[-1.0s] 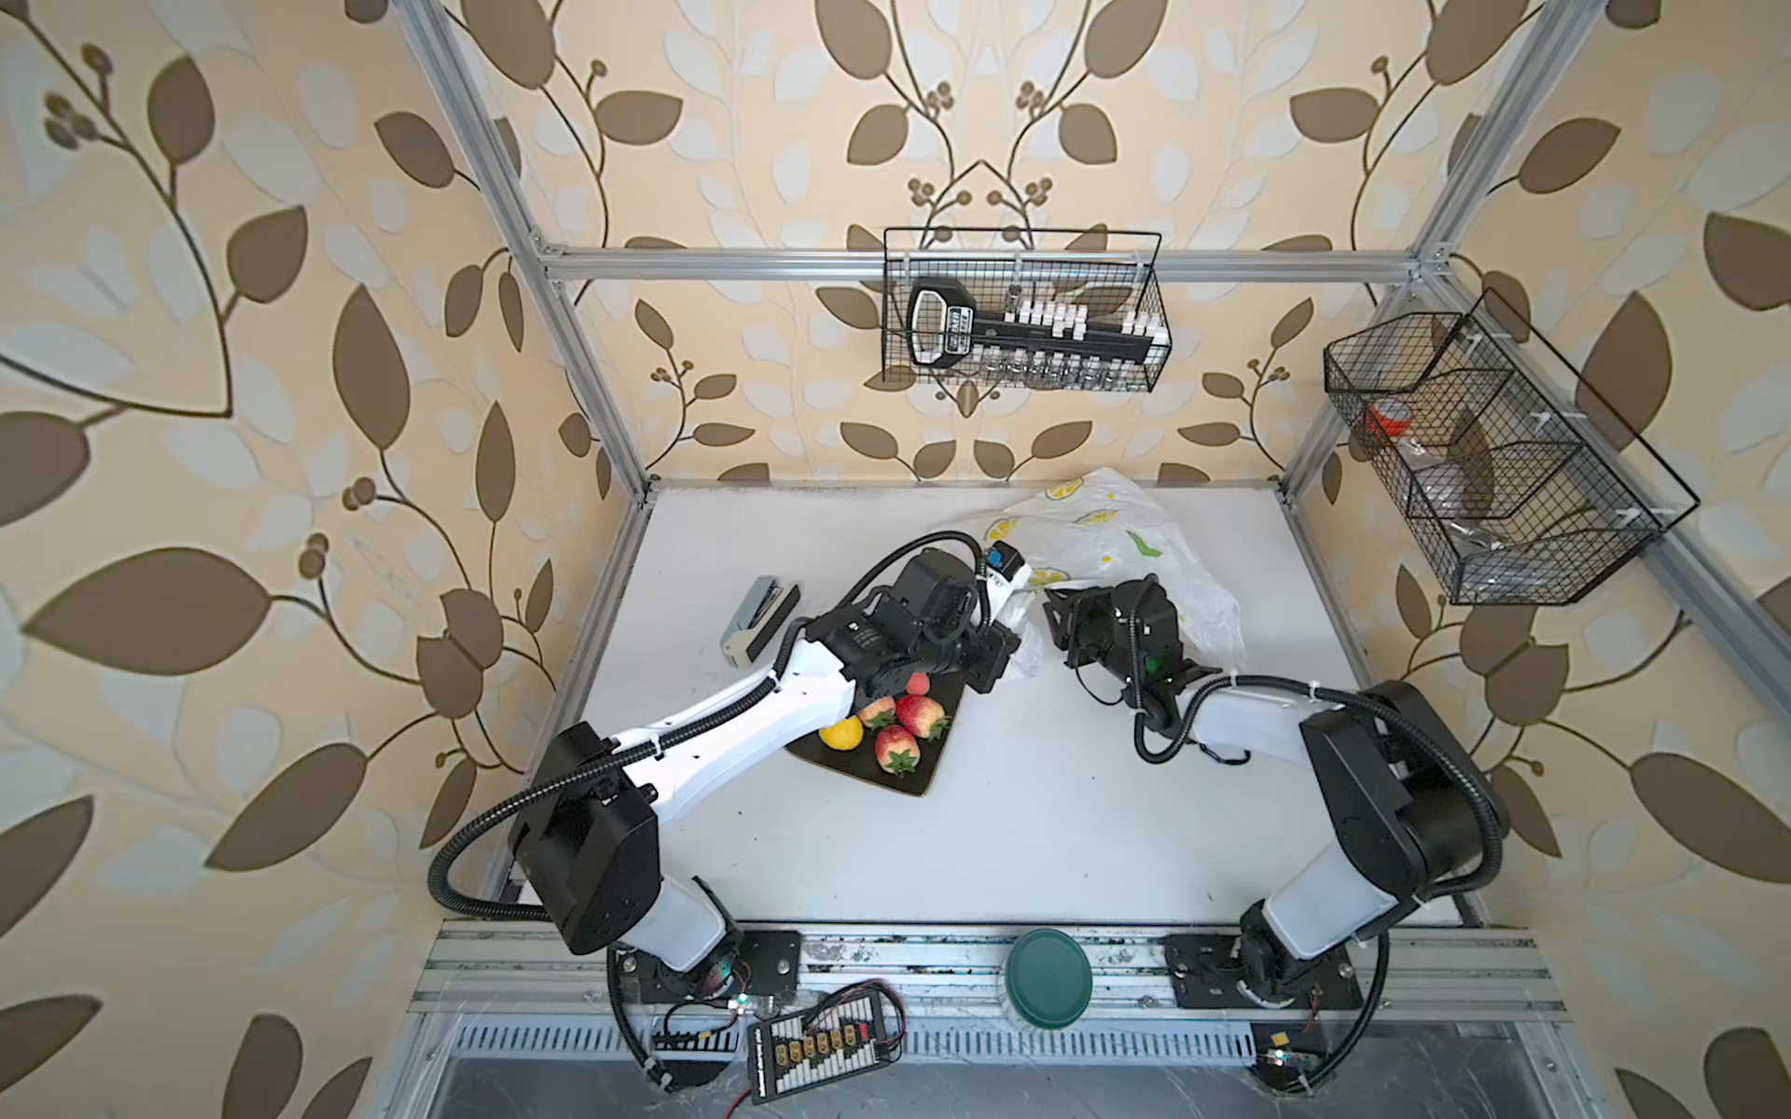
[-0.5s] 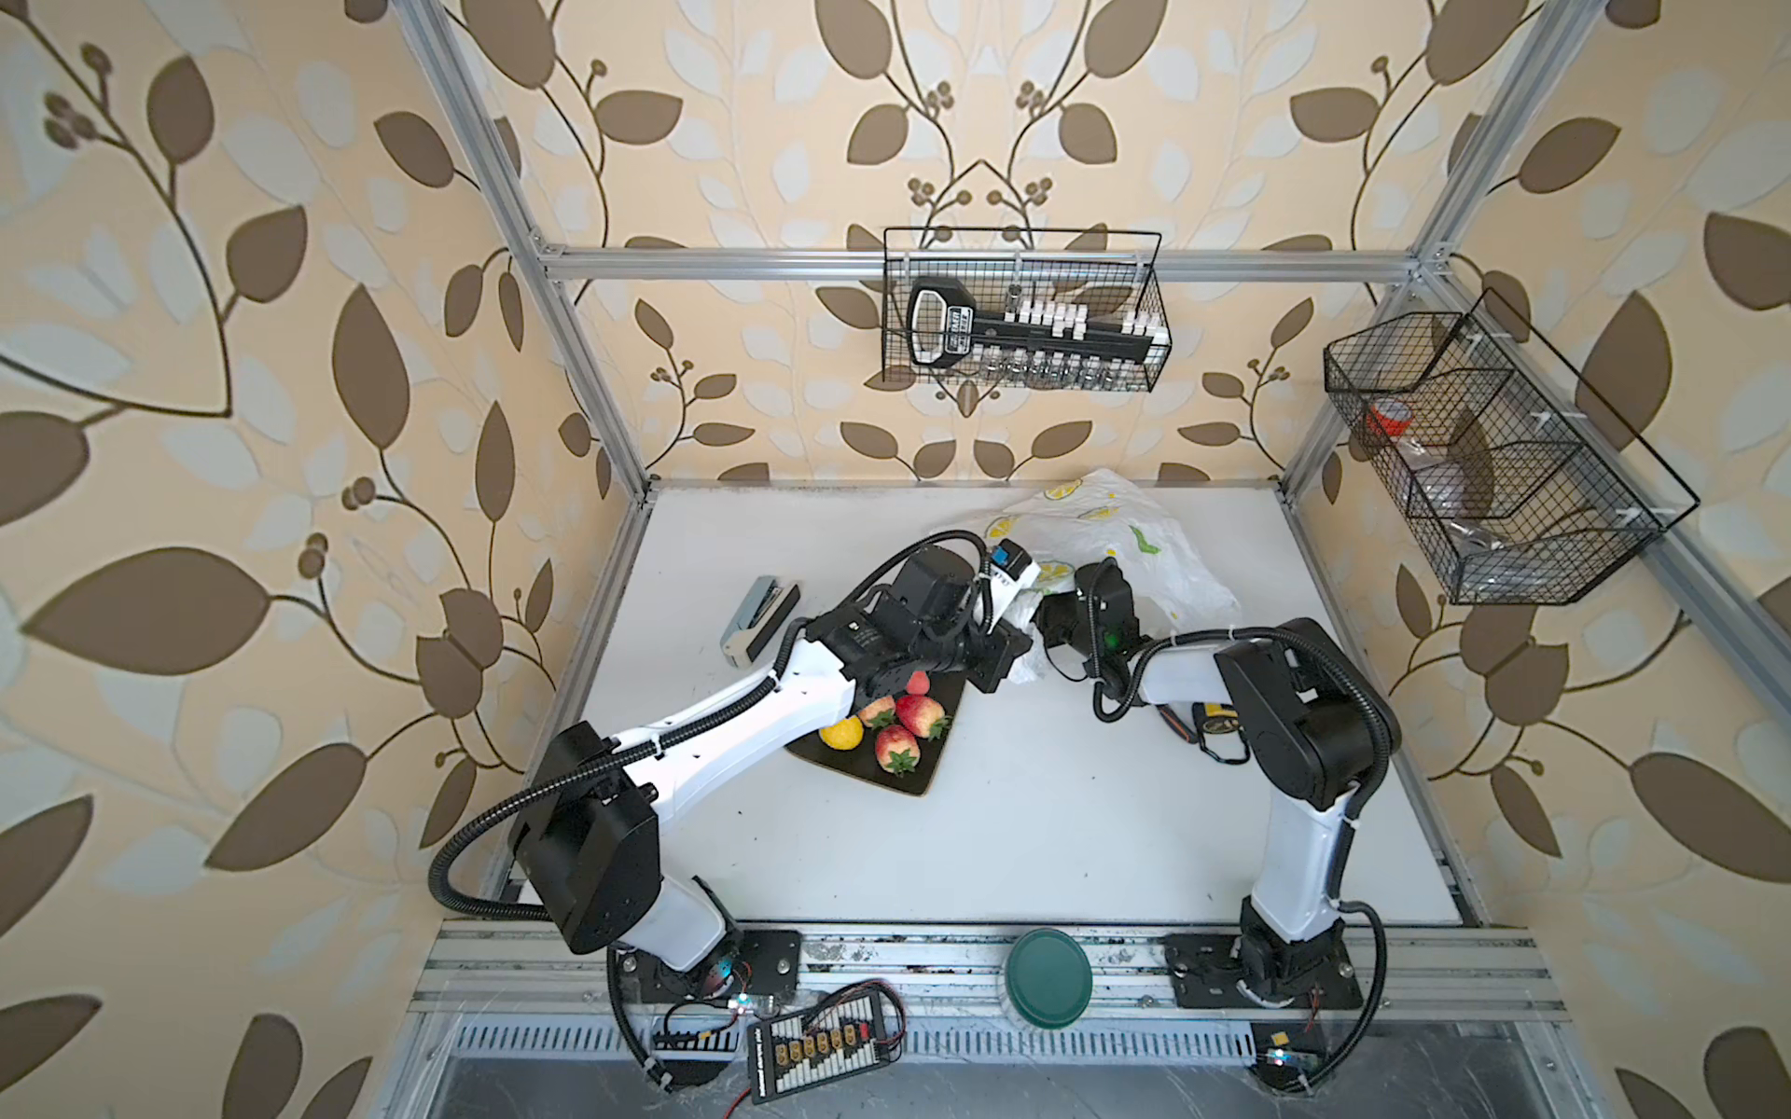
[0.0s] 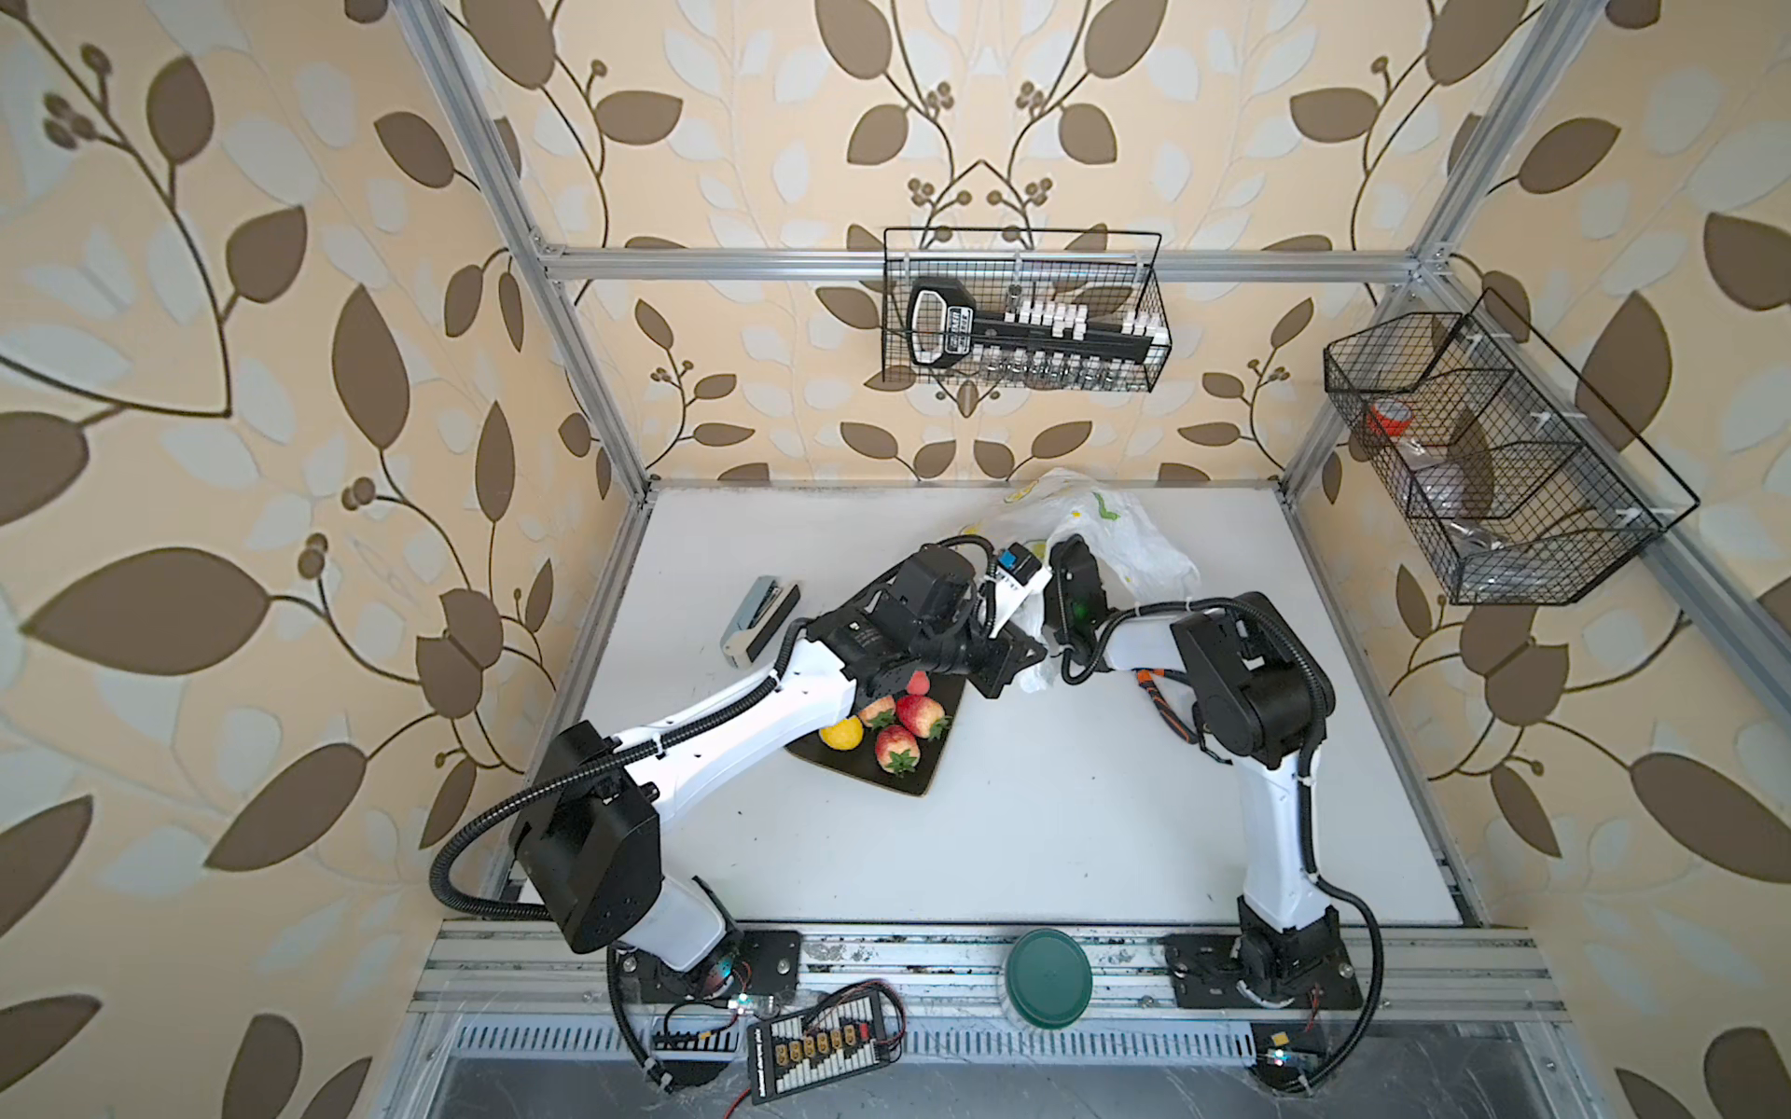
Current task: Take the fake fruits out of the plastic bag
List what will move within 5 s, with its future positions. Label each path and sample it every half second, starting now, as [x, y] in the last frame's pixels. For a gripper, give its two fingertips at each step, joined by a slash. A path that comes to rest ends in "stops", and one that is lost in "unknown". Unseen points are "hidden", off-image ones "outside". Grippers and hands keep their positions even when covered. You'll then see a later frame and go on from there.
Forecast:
white plastic bag with lemon print: [1091, 554] [1077, 550] [1070, 551] [1080, 565] [1129, 579] [1172, 592] [1196, 575] [1218, 603] stops
yellow-orange fake mango: hidden hidden hidden hidden [1066, 603] [1095, 617] [1105, 603] [1062, 638] [1012, 675] [950, 687] [915, 686]
robot's left gripper: [1043, 654]/[1045, 655] [1057, 656]/[1059, 657] [1067, 658]/[1069, 659] [1028, 659]/[1029, 660] [1003, 644]/[1005, 645] [991, 616]/[993, 617] [969, 618]/[971, 619] [1001, 578]/[1003, 579] [990, 581]/[1029, 602] [899, 546]/[965, 576] [767, 593]/[846, 596]
robot's right gripper: [996, 552]/[997, 596] [957, 550]/[973, 591] [953, 562]/[966, 587] [998, 572]/[1011, 595] [1069, 595]/[1080, 620] [1084, 621]/[1098, 644] [1100, 600]/[1111, 619] [1067, 646]/[1075, 659] [1007, 692]/[1017, 699] [947, 700]/[961, 702] [906, 697]/[928, 701]

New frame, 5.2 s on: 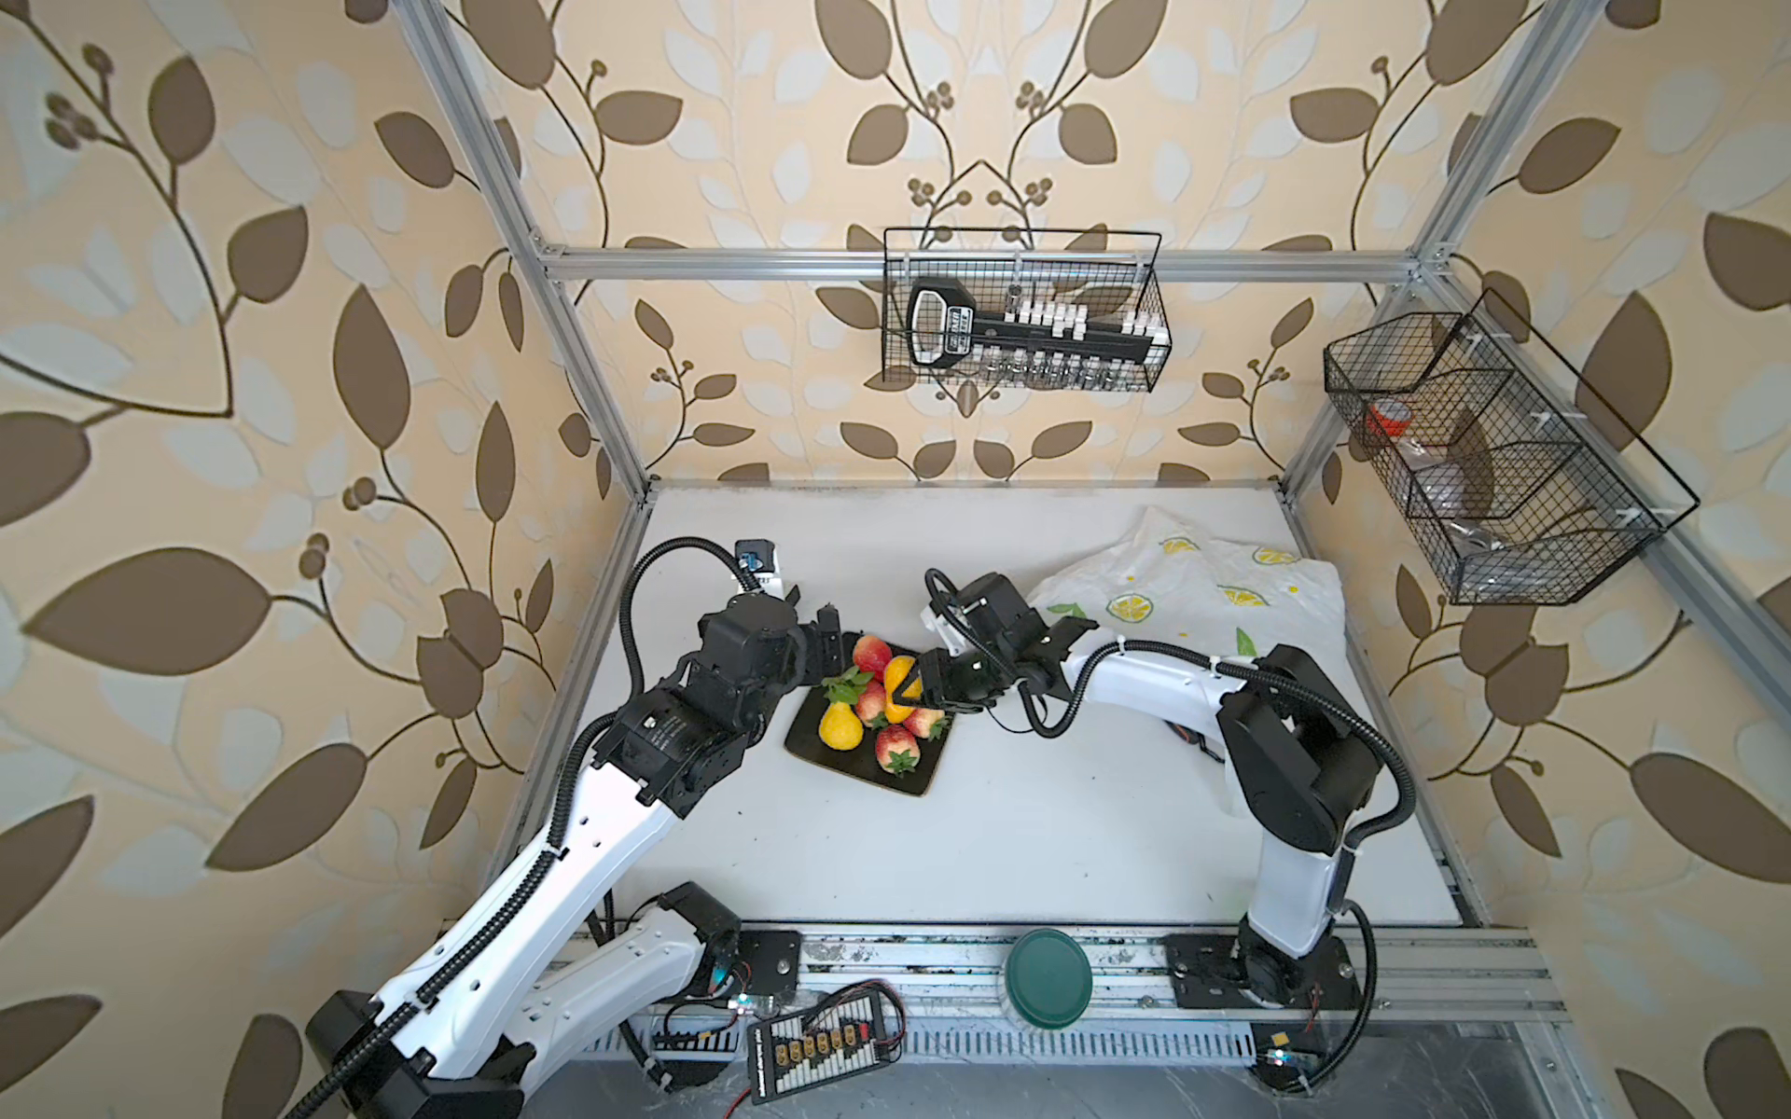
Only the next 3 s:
robot's left gripper: [751, 615]/[831, 613] [745, 619]/[824, 614] [703, 637]/[783, 617] [665, 693]/[739, 666] [695, 679]/[765, 664] [713, 673]/[780, 664] [710, 660]/[777, 650]
robot's right gripper: [896, 698]/[921, 701] [898, 697]/[934, 700] [991, 610]/[1030, 608] [1225, 622]/[1278, 640] [1194, 642]/[1248, 650] [1182, 636]/[1240, 641] [1179, 635]/[1244, 641]

